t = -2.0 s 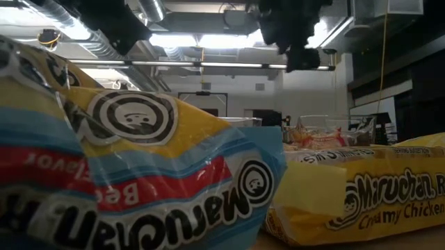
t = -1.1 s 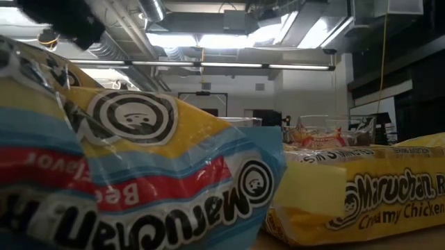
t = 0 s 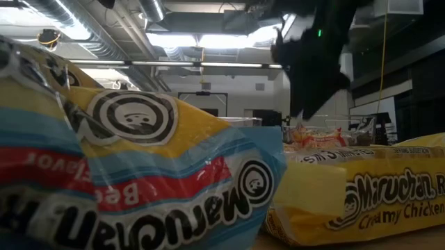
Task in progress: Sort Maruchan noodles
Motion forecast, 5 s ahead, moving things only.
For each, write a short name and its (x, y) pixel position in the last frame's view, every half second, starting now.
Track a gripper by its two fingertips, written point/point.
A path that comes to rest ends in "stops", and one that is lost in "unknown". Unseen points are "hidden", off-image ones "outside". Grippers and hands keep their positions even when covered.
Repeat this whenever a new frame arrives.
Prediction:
robot's right gripper: (292, 118)/(304, 120) (271, 137)/(285, 143) (277, 138)/(292, 147) (268, 148)/(286, 156) (256, 152)/(271, 160) (267, 160)/(267, 161) (261, 142)/(261, 142) (262, 107)/(262, 107) (255, 117)/(262, 124) (247, 129)/(261, 141) (244, 140)/(258, 150)

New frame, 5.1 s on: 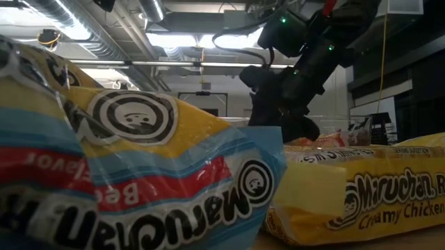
red and orange ramen packet: hidden hidden hidden (252, 117) (272, 79) (309, 85) (324, 103) (321, 117) (324, 131) (324, 137) (324, 138)
robot's right gripper: (244, 144)/(259, 154) (248, 148)/(256, 153) (246, 135)/(247, 136) (249, 105)/(249, 105) (279, 64)/(279, 64) (314, 72)/(314, 72) (328, 89)/(328, 89) (323, 102)/(323, 102) (320, 100)/(321, 100) (313, 95)/(319, 96) (303, 91)/(308, 96)

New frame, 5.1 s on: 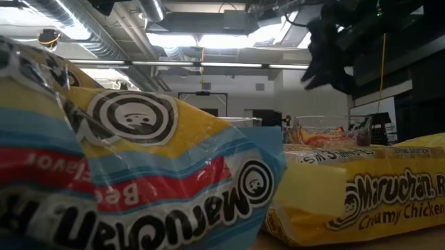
yellow ramen packet with red stripe: hidden hidden hidden hidden hidden hidden hidden hidden hidden (168, 71) (154, 78)
robot's left gripper: outside (121, 1)/(121, 1) (68, 42)/(68, 42) (101, 98)/(100, 98) (85, 129)/(91, 129) (86, 150)/(96, 148) (86, 156)/(90, 155) (108, 140)/(108, 140) (151, 83)/(151, 83) (157, 44)/(157, 44) (146, 63)/(146, 63)
robot's right gripper: (301, 82)/(304, 89) (360, 20)/(354, 38) (393, 5)/(382, 24) outside/(388, 13) outside/(389, 13) outside/(398, 13) outside/(399, 12) (416, 8)/(401, 26) stops

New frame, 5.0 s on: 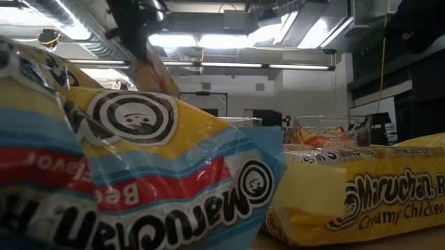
robot's left gripper: (146, 63)/(146, 63) (154, 98)/(154, 98) (158, 103)/(159, 103) (154, 103)/(156, 103) (155, 97)/(157, 97) (89, 68)/(91, 66) outside outside outside outside outside
robot's right gripper: (415, 11)/(401, 29) (415, 11)/(401, 29) (414, 11)/(400, 29) (415, 12)/(400, 29) (411, 14)/(397, 30) (407, 16)/(394, 32) (406, 15)/(394, 31) (407, 15)/(394, 31) (407, 15)/(394, 31) (409, 15)/(396, 31) (408, 22)/(395, 37)

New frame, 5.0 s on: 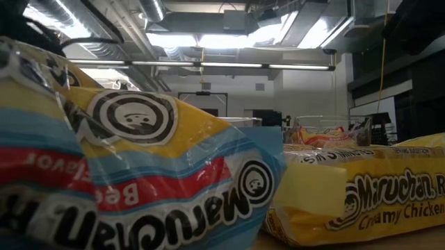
robot's left gripper: outside outside (13, 76)/(13, 76) (16, 77)/(16, 77) (46, 80)/(46, 80) (72, 77)/(72, 77) (55, 79)/(55, 79) (35, 121)/(35, 126) (74, 144)/(76, 147) (75, 110)/(77, 112) (64, 132)/(66, 136)
robot's right gripper: (408, 22)/(395, 37) (404, 22)/(392, 37) (405, 22)/(392, 37) (406, 27)/(394, 41) (406, 27)/(394, 41) (407, 33)/(395, 45) (407, 32)/(395, 45) (408, 32)/(395, 45) (411, 31)/(398, 44) stops

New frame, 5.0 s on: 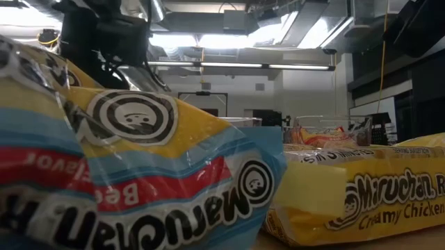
yellow and blue ramen packet: hidden hidden hidden hidden (114, 88) (140, 87) (149, 90) hidden hidden hidden hidden
robot's left gripper: (64, 132)/(66, 136) (81, 144)/(83, 147) (76, 151)/(77, 152) (81, 120)/(81, 120) (113, 64)/(113, 64) (131, 63)/(131, 63) (146, 78)/(146, 78) (145, 94)/(145, 94) (140, 95)/(140, 95) stops

